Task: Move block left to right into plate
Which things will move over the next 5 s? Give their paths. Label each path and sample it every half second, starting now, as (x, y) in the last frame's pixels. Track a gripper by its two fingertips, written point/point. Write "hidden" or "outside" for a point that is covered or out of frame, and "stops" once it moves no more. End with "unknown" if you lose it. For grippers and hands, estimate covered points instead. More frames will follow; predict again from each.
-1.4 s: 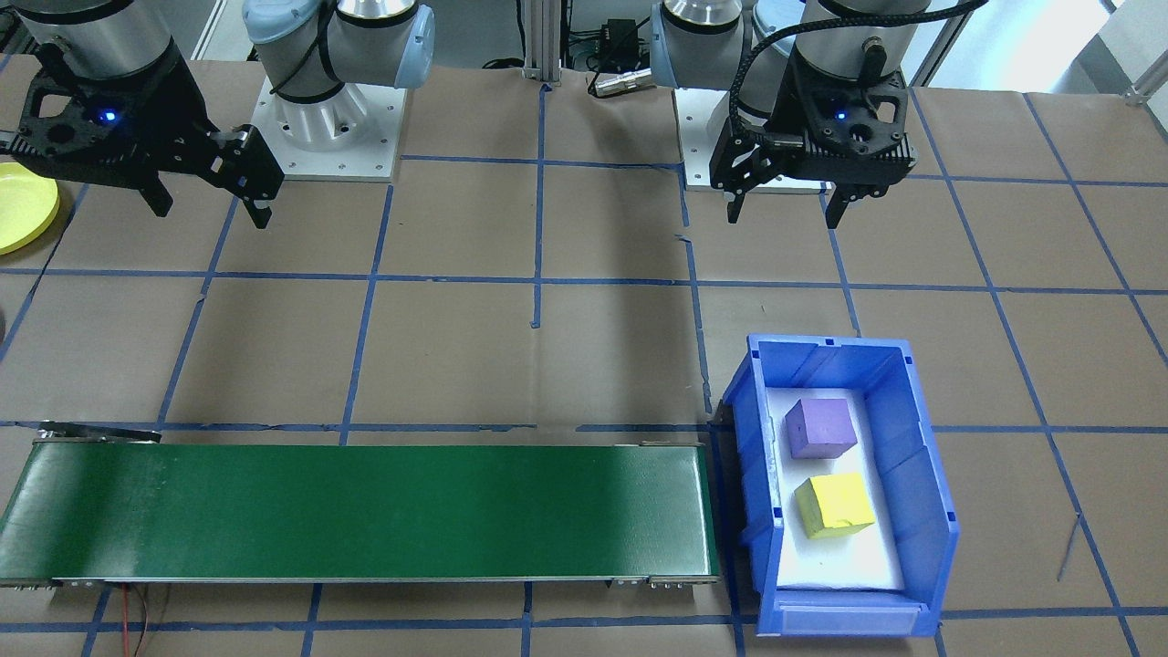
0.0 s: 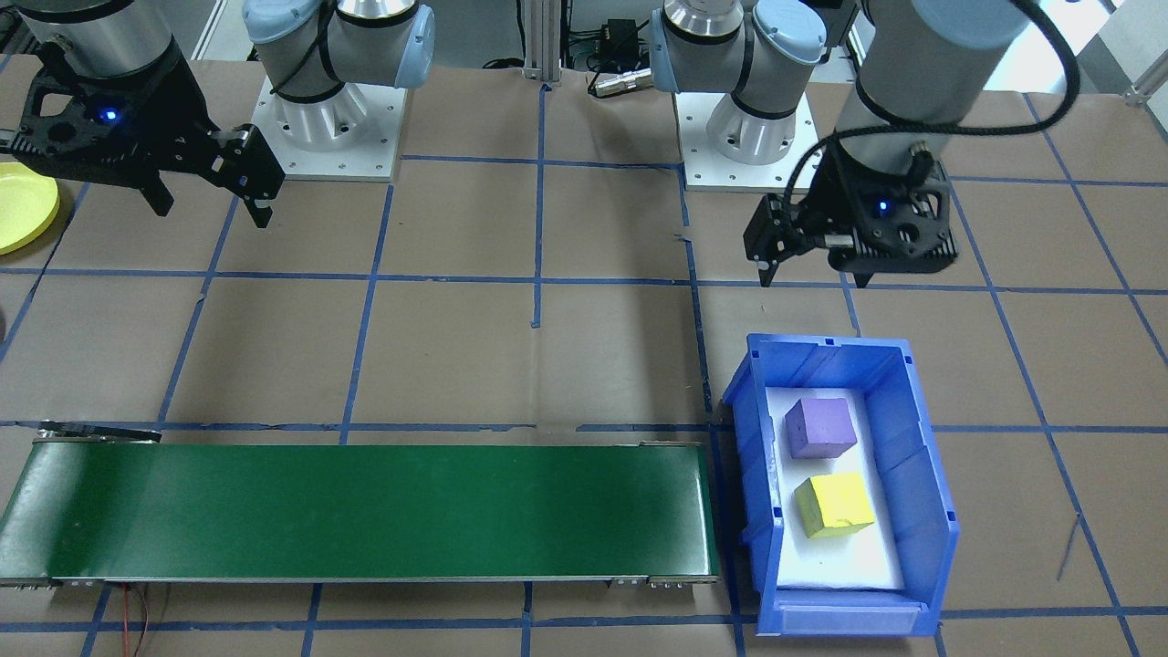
purple block: (821, 427) (821, 427) (821, 427) (820, 426) (812, 424) (805, 421) (721, 441) (656, 461) (632, 473) (608, 485) (580, 487)
right gripper: (765, 285)/(861, 287) (774, 338)/(859, 341) (783, 392)/(856, 395) (790, 433)/(853, 437) (786, 425)/(848, 430) (782, 417)/(843, 424) (695, 437)/(756, 443) (657, 455)/(722, 463) (685, 462)/(756, 475) (713, 469)/(790, 486) (745, 485)/(820, 499)

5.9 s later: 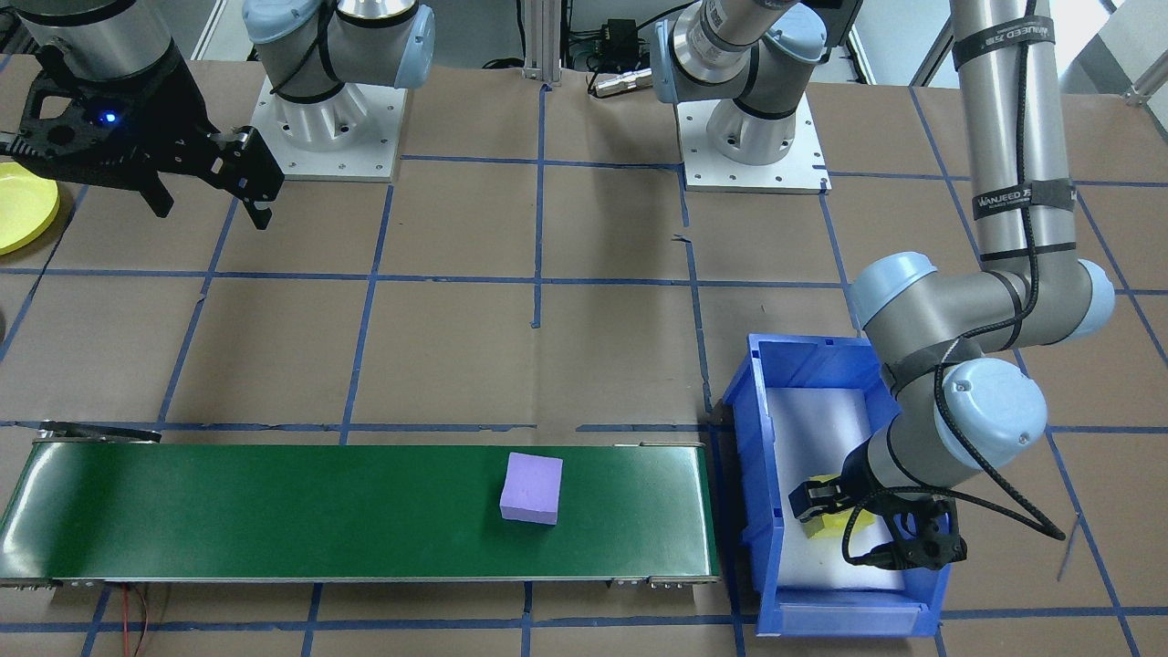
purple block: (531, 487) (504, 487) (476, 487) (447, 487) (417, 487) (388, 488) (360, 489) (330, 489) (299, 488) (269, 487) (238, 487)
yellow block: (836, 504) (829, 481) (821, 459) (771, 460) (676, 487) (641, 493) (622, 493) (593, 493) (562, 493) (531, 493) (503, 493)
left gripper: (161, 214)/(261, 226) (161, 214)/(261, 227) (161, 215)/(261, 228) (161, 215)/(261, 228) (161, 215)/(261, 228) (160, 217)/(260, 230) (159, 219)/(259, 232) (136, 277)/(234, 289) (109, 346)/(204, 357) (83, 412)/(174, 423) (63, 436)/(143, 441)
right gripper: (803, 516)/(871, 520) (796, 490)/(864, 495) (789, 463)/(857, 469) (738, 464)/(807, 470) (641, 494)/(709, 500) (626, 480)/(694, 488) (631, 456)/(700, 467) (663, 363)/(742, 372) (700, 258)/(790, 264) (736, 161)/(836, 165) (748, 206)/(844, 207)

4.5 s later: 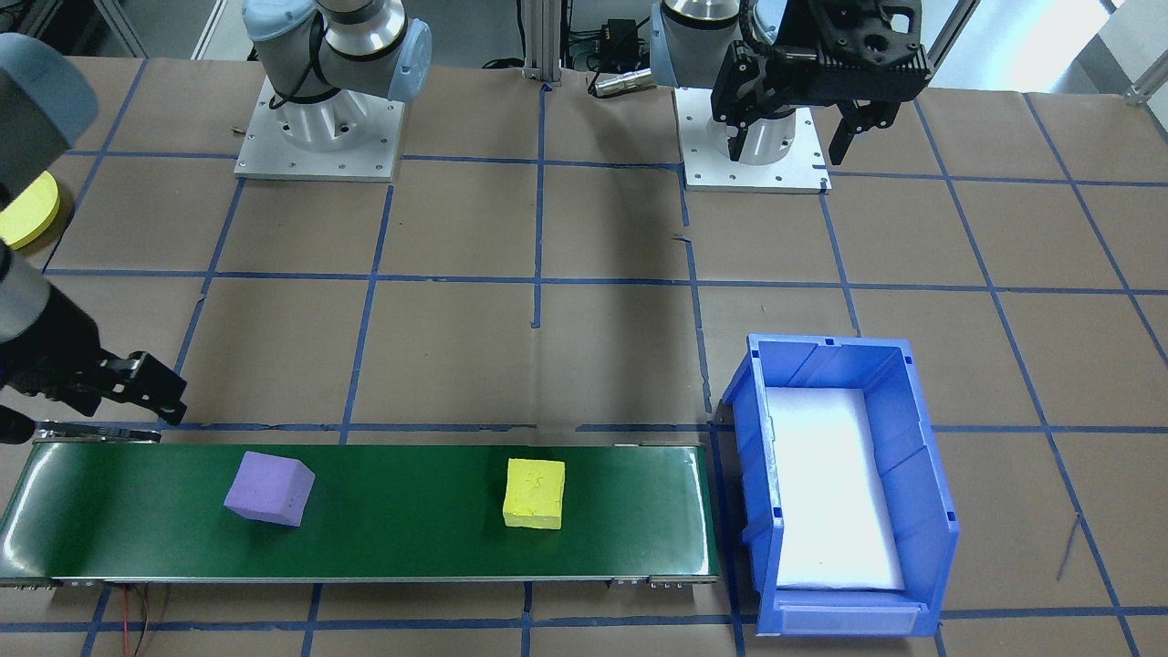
purple block: (270, 487) (240, 487) (210, 487) (179, 488) (148, 490) (118, 491) (104, 496) hidden hidden hidden hidden
yellow block: (533, 493) (504, 493) (476, 493) (446, 493) (416, 494) (386, 495) (358, 495) (328, 495) (297, 495) (267, 495) (236, 495)
left gripper: (84, 411)/(175, 422) (64, 434)/(145, 440) (45, 458)/(115, 459) (47, 467)/(117, 468) (56, 470)/(130, 473) (65, 474)/(142, 478) (56, 479)/(139, 484) outside outside outside outside
right gripper: (735, 159)/(836, 162) (747, 204)/(844, 205) (758, 249)/(852, 247) (763, 259)/(856, 257) (764, 259)/(859, 257) (766, 259)/(861, 257) (771, 261)/(866, 257) (769, 258)/(864, 255) (766, 255)/(861, 253) stops

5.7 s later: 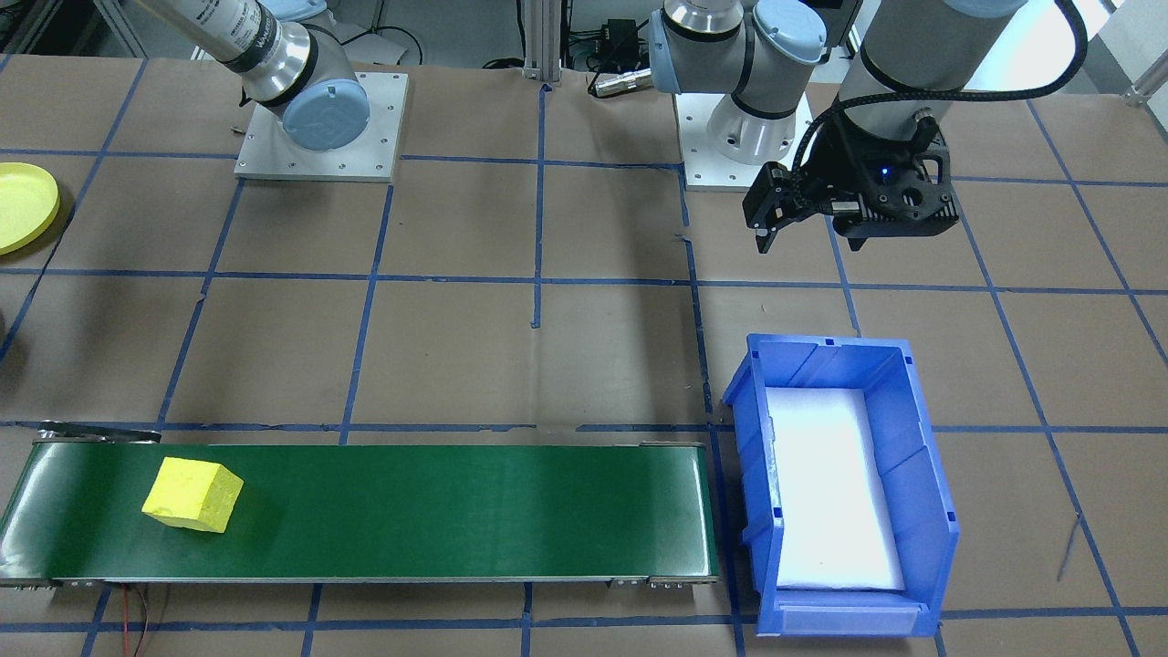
yellow block: (192, 495) (161, 495) (131, 495) (102, 495) (73, 495) (48, 488) (37, 463) (26, 437) (15, 368) (4, 247) (2, 215)
left gripper: outside outside outside outside outside (0, 483)/(57, 489) (0, 460)/(53, 466) (0, 436)/(50, 443) (0, 367)/(38, 375) (0, 242)/(17, 252) outside

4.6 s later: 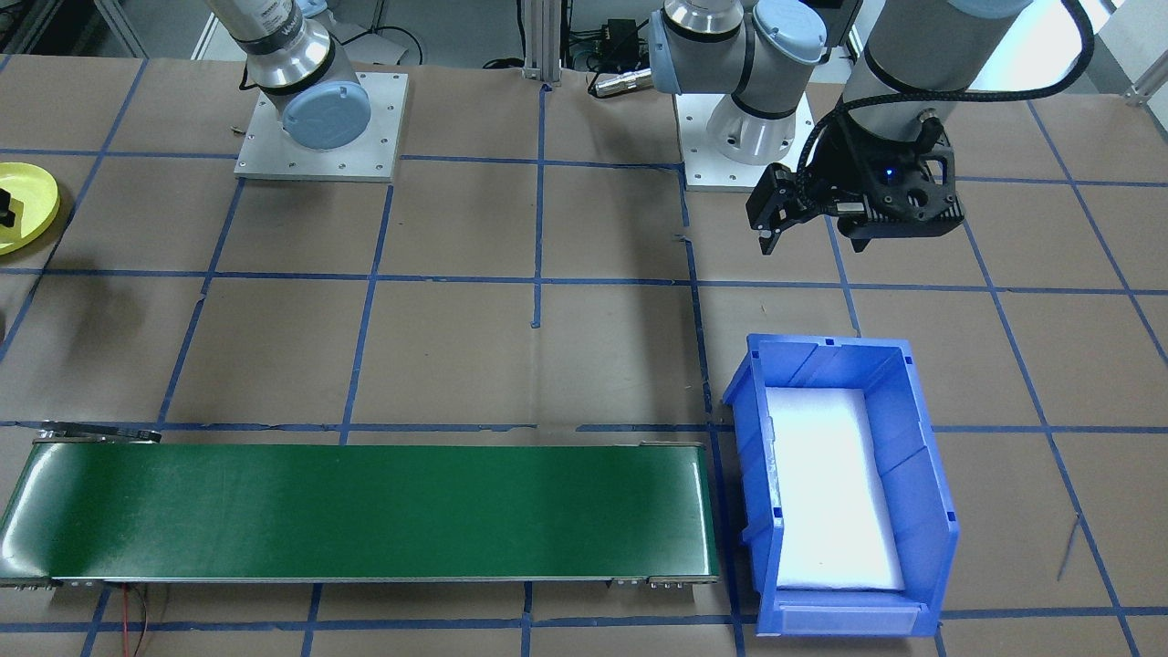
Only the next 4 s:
left gripper: (0, 214)/(13, 224) outside outside outside outside outside outside (182, 204)/(285, 186) (243, 221)/(347, 215)

